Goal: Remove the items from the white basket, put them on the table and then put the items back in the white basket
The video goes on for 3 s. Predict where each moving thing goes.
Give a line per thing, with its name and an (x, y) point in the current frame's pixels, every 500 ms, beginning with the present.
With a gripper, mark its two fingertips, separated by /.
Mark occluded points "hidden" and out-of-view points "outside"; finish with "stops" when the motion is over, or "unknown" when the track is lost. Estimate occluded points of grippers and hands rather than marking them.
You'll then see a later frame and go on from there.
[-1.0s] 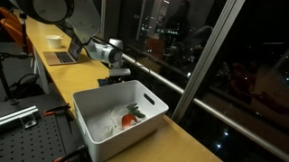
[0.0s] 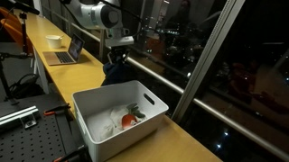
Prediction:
dark blue cloth: (116, 77) (130, 79) (135, 96) (130, 104) (127, 109) (124, 115) (123, 118)
gripper: (122, 67)/(120, 68) (141, 63)/(138, 63) (144, 77)/(141, 77) (135, 86)/(130, 86) (137, 87)/(122, 87) stops

